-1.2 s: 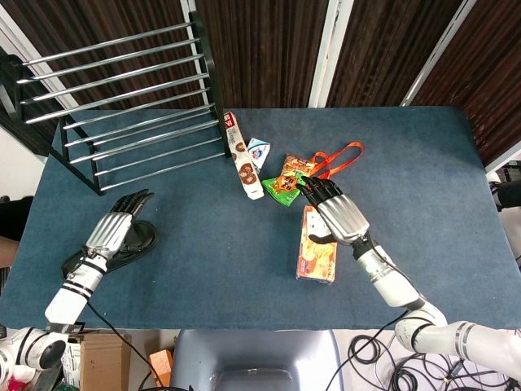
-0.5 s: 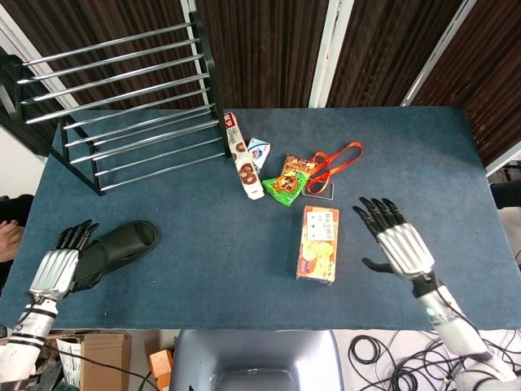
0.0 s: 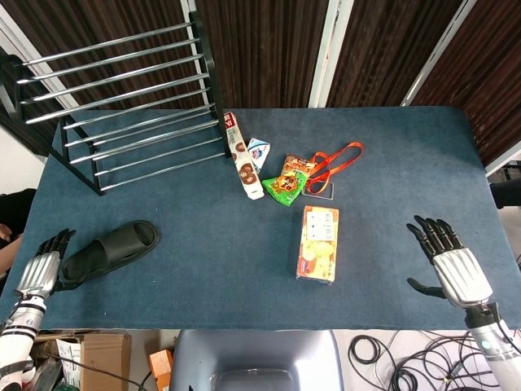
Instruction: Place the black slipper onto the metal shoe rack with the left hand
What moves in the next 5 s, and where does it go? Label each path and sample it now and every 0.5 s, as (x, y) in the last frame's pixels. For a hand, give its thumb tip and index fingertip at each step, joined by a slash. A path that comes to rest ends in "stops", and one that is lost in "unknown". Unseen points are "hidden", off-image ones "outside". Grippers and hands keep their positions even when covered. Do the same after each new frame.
black slipper: (110, 254) (110, 254) (108, 253) (114, 250) (129, 232) (142, 201) (146, 173) (137, 156) (134, 148) (138, 145) (145, 148)
left robot hand: (79, 283)/(76, 231) (85, 283)/(81, 233) (91, 283)/(87, 239) (97, 279)/(96, 241) (112, 264)/(111, 230) (130, 234)/(122, 203) (142, 201)/(125, 177) (137, 184)/(115, 163) (138, 175)/(112, 157) (141, 172)/(114, 155) (146, 170)/(117, 152)
right robot hand: (408, 279)/(407, 225) (406, 279)/(405, 224) (408, 278)/(408, 222) (407, 278)/(407, 223) (407, 279)/(407, 224) (408, 279)/(409, 224) (411, 278)/(412, 223) (415, 278)/(418, 222) (416, 278)/(419, 222) stops

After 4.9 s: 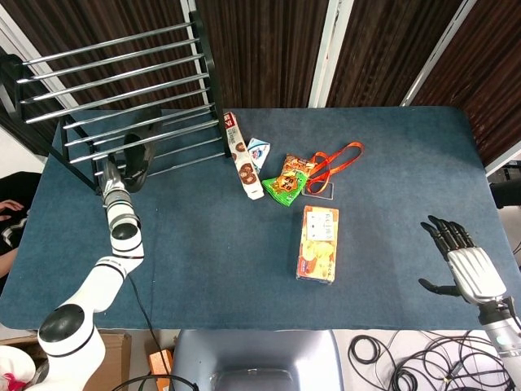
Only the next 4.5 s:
black slipper: (142, 147) (157, 152) (162, 152) stops
left robot hand: (144, 170)/(115, 152) (153, 168)/(124, 150) (170, 173)/(142, 147) (156, 191)/(131, 158) (142, 210)/(122, 178) (161, 213)/(143, 181) (176, 209)/(158, 176) (192, 207)/(177, 174) (192, 221)/(184, 185) (151, 253)/(150, 204)
right robot hand: (419, 280)/(421, 223) (420, 281)/(422, 224) (418, 283)/(419, 226) (415, 287)/(414, 230) (413, 288)/(412, 231) (413, 288)/(412, 231) (415, 287)/(415, 230) (416, 286)/(416, 229) (418, 287)/(418, 230) (421, 289)/(424, 233)

